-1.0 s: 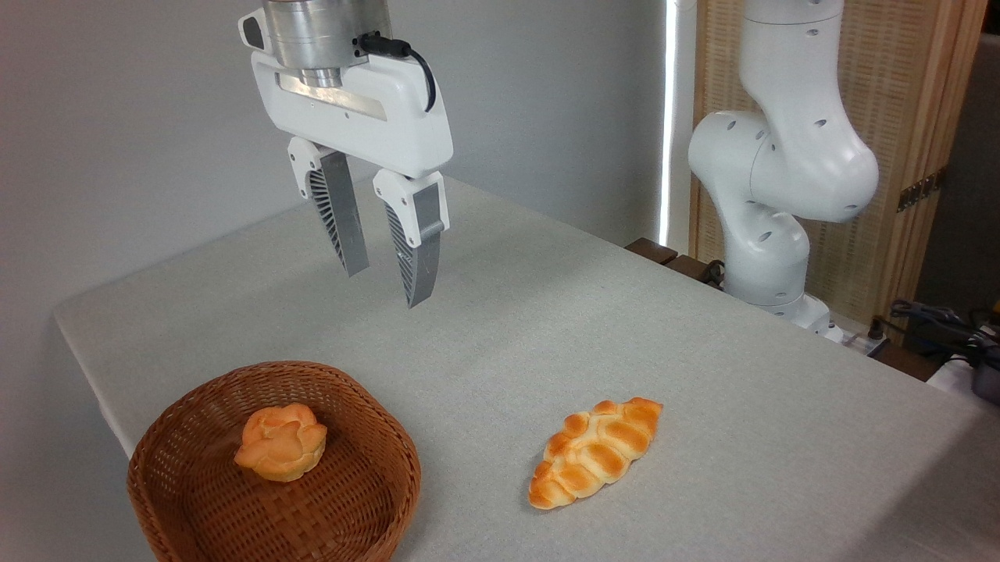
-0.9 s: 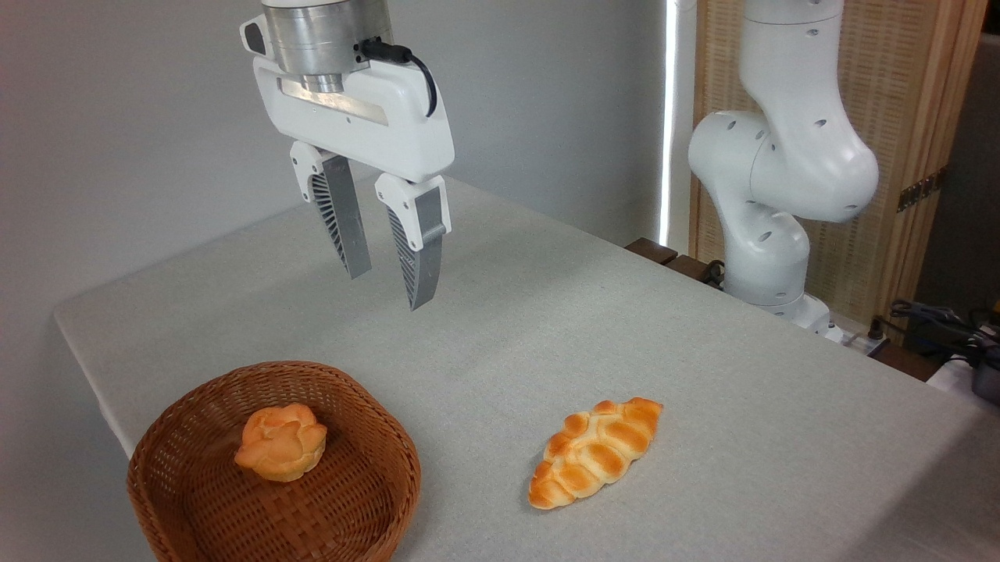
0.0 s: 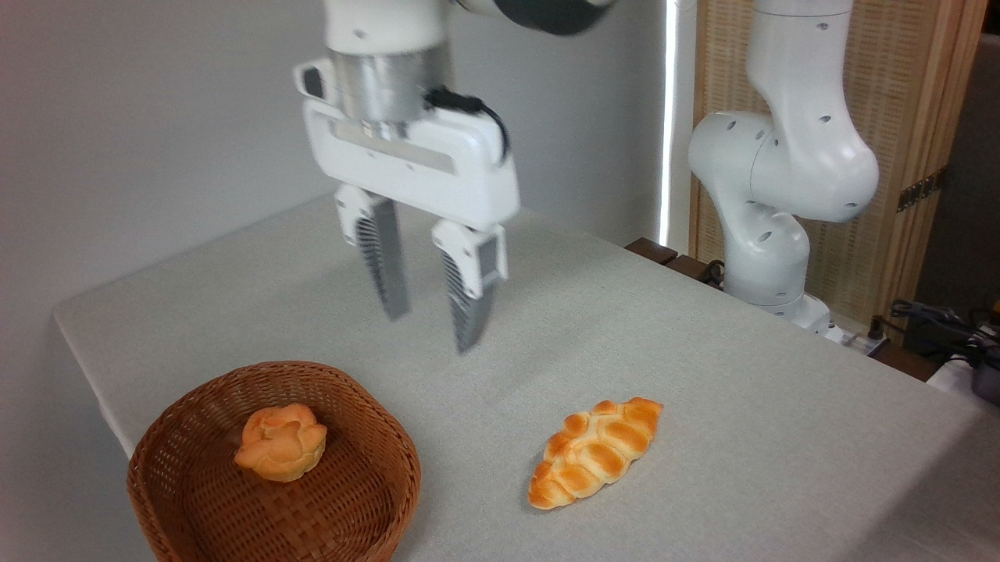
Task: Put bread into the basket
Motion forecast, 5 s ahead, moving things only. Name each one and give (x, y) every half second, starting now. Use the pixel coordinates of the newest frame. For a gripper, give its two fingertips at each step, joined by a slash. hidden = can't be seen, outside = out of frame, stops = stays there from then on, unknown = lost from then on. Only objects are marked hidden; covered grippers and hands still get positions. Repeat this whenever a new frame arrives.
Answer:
long braided bread: (595, 453) (595, 451) (594, 450) (593, 453) (591, 451) (470, 379) (303, 434) (273, 484) (286, 506) stops
robot gripper: (398, 315)/(469, 350) (472, 369)/(536, 405) (546, 422)/(604, 460) (562, 440)/(612, 477) (566, 442)/(601, 469) (448, 368)/(480, 393) (283, 423)/(309, 454) (252, 440)/(278, 489) (289, 384)/(324, 434) (378, 255)/(429, 296) (385, 260)/(434, 300)

